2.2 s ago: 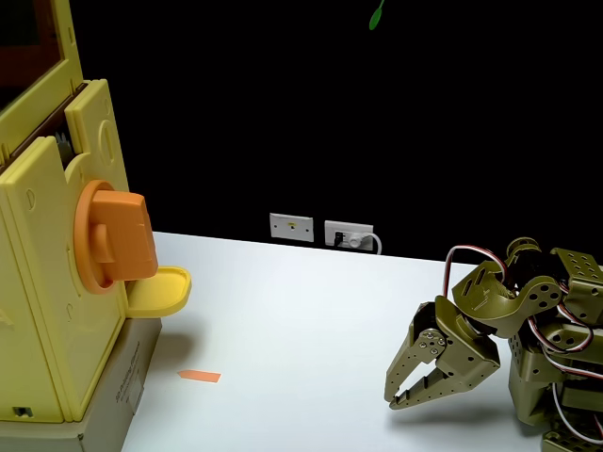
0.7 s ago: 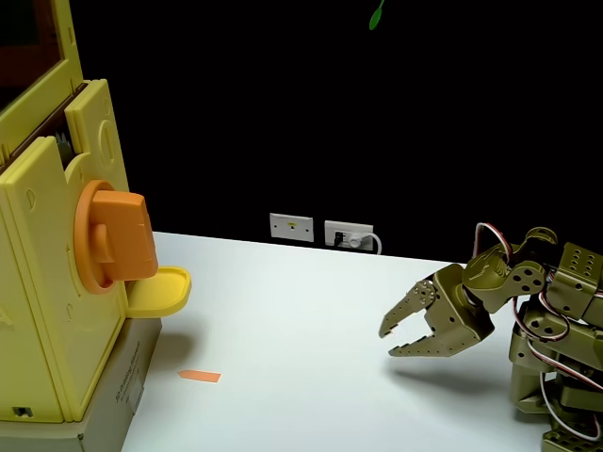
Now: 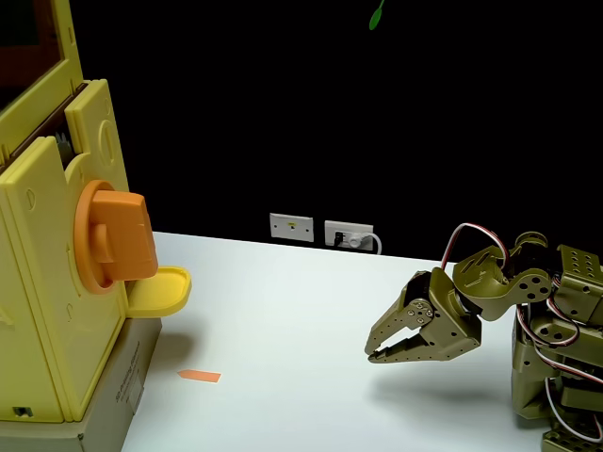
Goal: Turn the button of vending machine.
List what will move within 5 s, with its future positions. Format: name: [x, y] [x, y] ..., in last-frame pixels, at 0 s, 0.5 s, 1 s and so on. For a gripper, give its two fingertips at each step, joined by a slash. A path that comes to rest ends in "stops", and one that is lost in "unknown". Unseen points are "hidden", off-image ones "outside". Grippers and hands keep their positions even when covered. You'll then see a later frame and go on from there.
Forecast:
gripper: [369, 359]/[369, 359] [346, 356]/[346, 356] [342, 336]/[342, 336] [301, 243]/[301, 243] [282, 223]/[282, 223] [283, 231]/[282, 232] [236, 225]/[223, 240] [190, 216]/[170, 235] [161, 221]/[141, 241] [139, 225]/[124, 242] [135, 223]/[125, 235]

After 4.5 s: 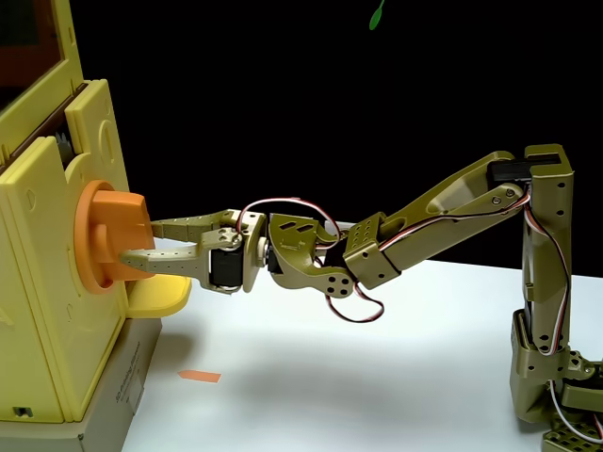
gripper: [139, 225]/[124, 242] [135, 223]/[125, 235] [135, 227]/[131, 233] [134, 230]/[131, 233] [131, 243]/[132, 231] [131, 245]/[135, 240] [132, 251]/[139, 244] [182, 256]/[188, 231] [265, 236]/[236, 207] [191, 224]/[166, 246] [144, 213]/[125, 231]

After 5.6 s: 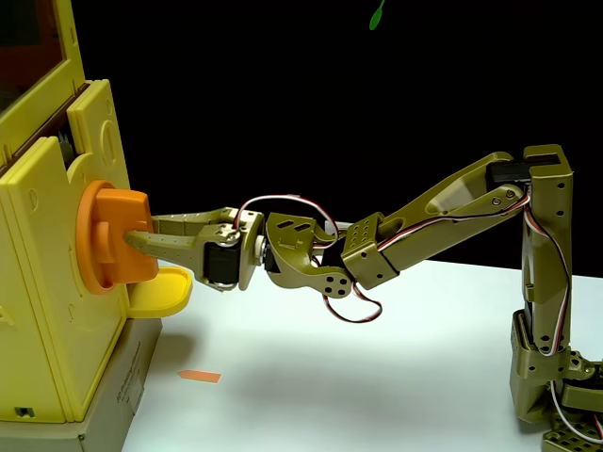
gripper: [134, 223]/[128, 229] [134, 231]/[130, 235] [133, 238]/[129, 242] [133, 242]/[134, 230] [134, 237]/[138, 236] [134, 240]/[139, 238] [135, 244]/[141, 239] [149, 239]/[163, 227] [216, 253]/[223, 220] [268, 216]/[268, 178] [301, 248]/[301, 248]

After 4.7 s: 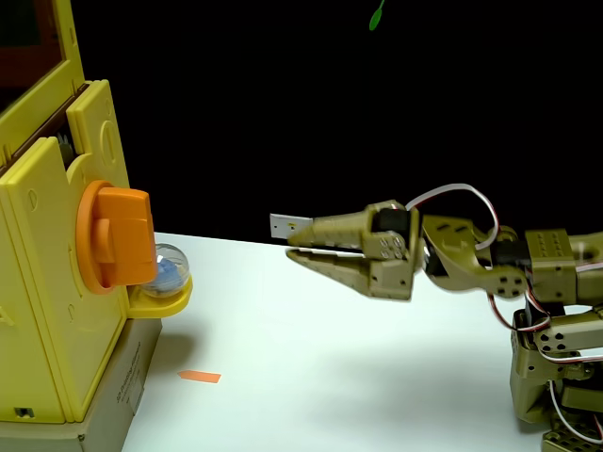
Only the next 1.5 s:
gripper: [285, 240]/[285, 230] [312, 215]/[312, 215] [314, 240]/[314, 240] [343, 357]/[343, 356]

